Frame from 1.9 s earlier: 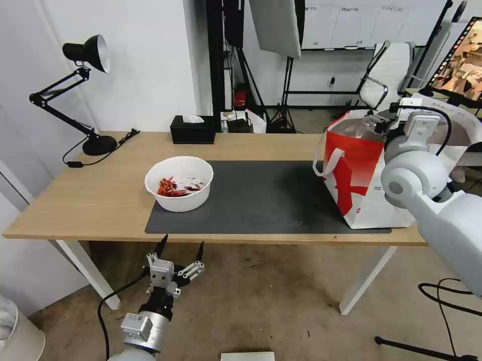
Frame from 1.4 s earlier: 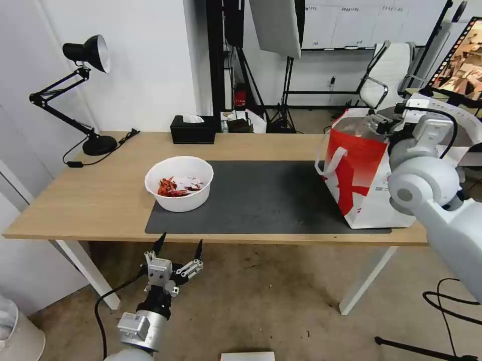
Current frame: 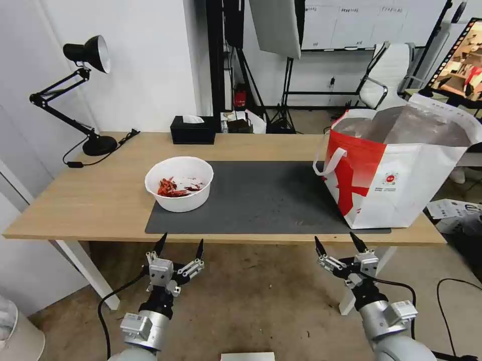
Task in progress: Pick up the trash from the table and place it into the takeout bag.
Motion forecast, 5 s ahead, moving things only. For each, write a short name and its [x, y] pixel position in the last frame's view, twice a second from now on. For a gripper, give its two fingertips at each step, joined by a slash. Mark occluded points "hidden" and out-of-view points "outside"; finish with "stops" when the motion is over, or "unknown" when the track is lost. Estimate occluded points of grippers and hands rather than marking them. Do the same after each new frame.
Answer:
white bowl with crayfish shells: [179, 183] [179, 183] [179, 183] [179, 183] [179, 183] [181, 184] [183, 184] [185, 184] [195, 158] [210, 139] [260, 110]
robot's left gripper: [165, 235]/[203, 241] [164, 237]/[202, 242] [155, 204]/[191, 204] [138, 180]/[169, 177] [135, 184]/[163, 177] [140, 191]/[165, 182] [152, 190]/[164, 185] [158, 187]/[158, 187] [160, 161]/[160, 160] [175, 132]/[175, 132] [223, 94]/[223, 94]

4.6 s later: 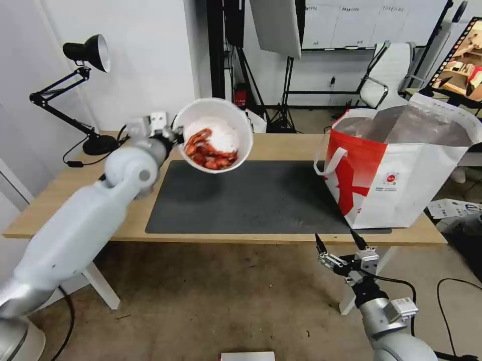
white bowl with crayfish shells: [213, 135] [272, 104] [331, 72] [377, 79] [371, 92] [386, 111] [401, 129] [391, 142] [382, 154] [374, 165] [374, 165]
robot's left gripper: [181, 127]/[181, 127] [239, 77]/[239, 77] [292, 61]/[292, 61] [335, 65]/[335, 65] [333, 73]/[333, 73] [354, 83]/[354, 83] [365, 102]/[365, 102] [360, 116]/[370, 121] [345, 106]/[376, 118] [282, 113]/[318, 123] [195, 146]/[229, 152]

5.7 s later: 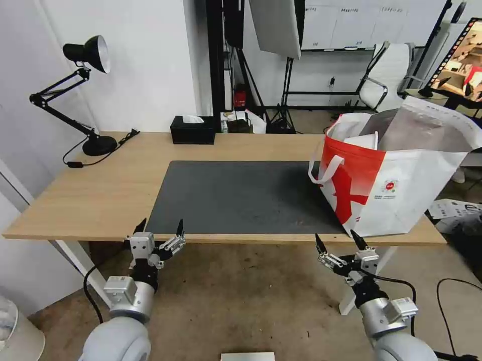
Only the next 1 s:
robot's left gripper: [144, 219]/[182, 219] [144, 230]/[182, 229] [144, 230]/[182, 228]

